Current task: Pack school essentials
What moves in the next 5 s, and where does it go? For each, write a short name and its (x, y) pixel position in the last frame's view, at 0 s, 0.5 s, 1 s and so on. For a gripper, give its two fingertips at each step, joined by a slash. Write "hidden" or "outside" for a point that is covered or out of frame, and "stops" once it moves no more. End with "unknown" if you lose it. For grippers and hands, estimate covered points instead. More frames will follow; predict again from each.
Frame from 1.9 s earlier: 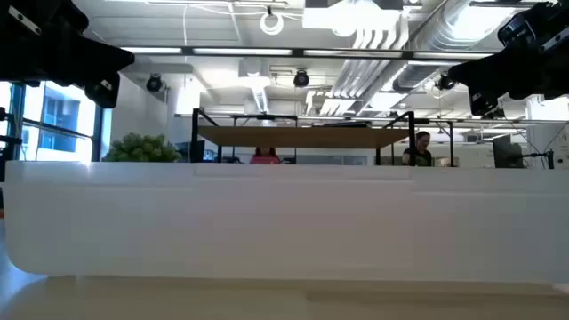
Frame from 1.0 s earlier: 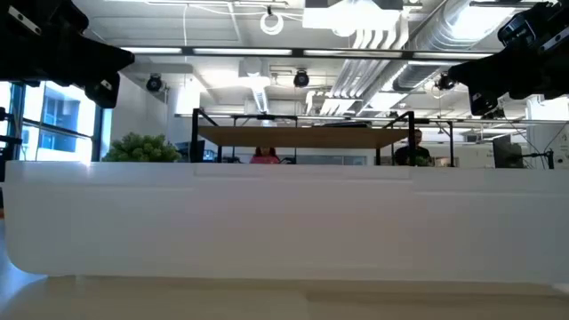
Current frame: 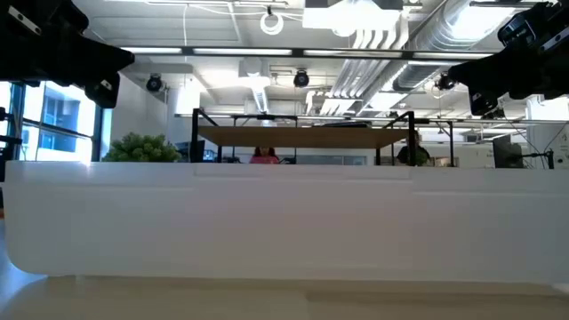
robot's right gripper: (448, 76)/(448, 76) (448, 76)/(448, 76) (447, 76)/(447, 77) (447, 76)/(447, 76) (441, 55)/(441, 55) (445, 38)/(445, 38) outside outside (559, 12)/(559, 13) outside outside

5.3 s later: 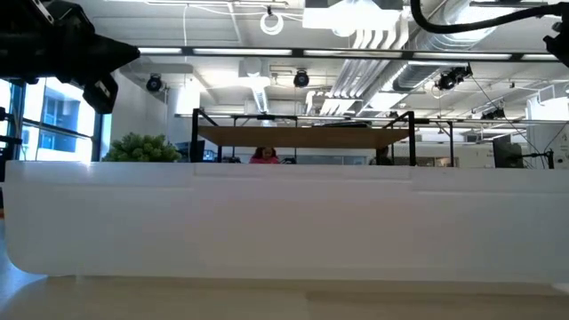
dark pencil with orange topper: hidden hidden hidden hidden hidden hidden hidden (357, 39) (272, 33) (304, 76) (336, 120)
robot's left gripper: (138, 51)/(138, 51) (140, 53)/(140, 53) (142, 56)/(142, 56) (144, 58)/(144, 58) stops
robot's right gripper: outside outside outside outside outside outside outside (368, 36)/(369, 37) (327, 55)/(327, 57) (407, 147)/(407, 148) (463, 153)/(462, 155)

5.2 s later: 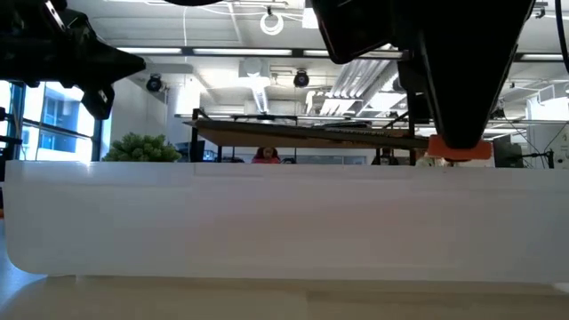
robot's left gripper: (144, 62)/(144, 61) (146, 66)/(143, 58) (147, 71)/(142, 53) (147, 45)/(142, 26) (154, 87)/(158, 76) (166, 128)/(174, 120) (177, 155)/(187, 150) (168, 180)/(180, 177) (168, 197)/(181, 196) (164, 210)/(173, 211) (168, 211)/(169, 212)
robot's right gripper: (468, 150)/(467, 155) (461, 131)/(461, 156) (329, 40)/(345, 61) outside outside outside outside (412, 0)/(420, 9) stops

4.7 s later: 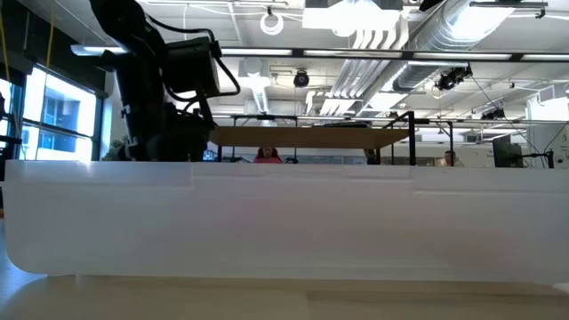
orange pencil with red eraser: hidden hidden (132, 142) (201, 65) (224, 15) (261, 39) (284, 63) hidden hidden hidden hidden
robot's left gripper: (168, 211)/(171, 212) (172, 205)/(173, 205) (217, 140)/(218, 140) (298, 18)/(298, 17) outside outside outside (382, 31)/(379, 13) (354, 29)/(356, 14) (305, 13)/(308, 4) (230, 75)/(234, 71)
robot's right gripper: (414, 2)/(421, 11) (414, 2)/(421, 11) (414, 2)/(421, 10) (412, 1)/(420, 10) (412, 0)/(421, 10) (412, 4)/(422, 14) (415, 3)/(424, 13) (416, 2)/(424, 12) outside/(427, 10) outside/(445, 0) (476, 13)/(480, 21)

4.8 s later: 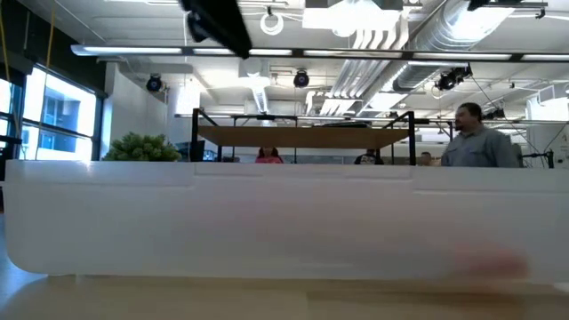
translucent white pencil case: (300, 221) (300, 221) (300, 221) (300, 221) (300, 221) (300, 221) (300, 221) (306, 221) (311, 220) (315, 219) (315, 219)
robot's left gripper: (249, 56)/(252, 50) (214, 92)/(218, 89) (215, 106)/(217, 105) (219, 110)/(220, 108) stops
robot's right gripper: (466, 1)/(470, 11) (493, 40)/(498, 47) (515, 79)/(522, 87) (518, 103)/(528, 110) (507, 131)/(499, 136) (513, 170)/(504, 161) (532, 203)/(512, 187) (558, 229)/(532, 208) (556, 233)/(536, 219) (549, 230)/(544, 225) (548, 219)/(548, 219)

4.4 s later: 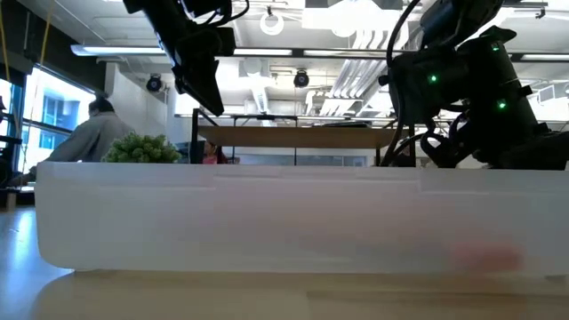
robot's left gripper: (219, 110)/(221, 108) (219, 110)/(221, 109) (219, 110)/(221, 109) (219, 110)/(221, 109) (219, 110)/(221, 108) (219, 110)/(221, 108) (219, 110)/(221, 108) (220, 110)/(222, 108) (220, 110)/(223, 107) (225, 107)/(228, 104) (242, 94)/(245, 91)
robot's right gripper: (550, 231)/(543, 225) (551, 222)/(551, 222) (539, 192)/(539, 192) (506, 151)/(506, 151) (482, 137)/(482, 137) (473, 130)/(496, 143) (446, 131)/(481, 146) (442, 144)/(484, 159) (435, 168)/(493, 181) (434, 197)/(497, 206) (444, 204)/(511, 212)

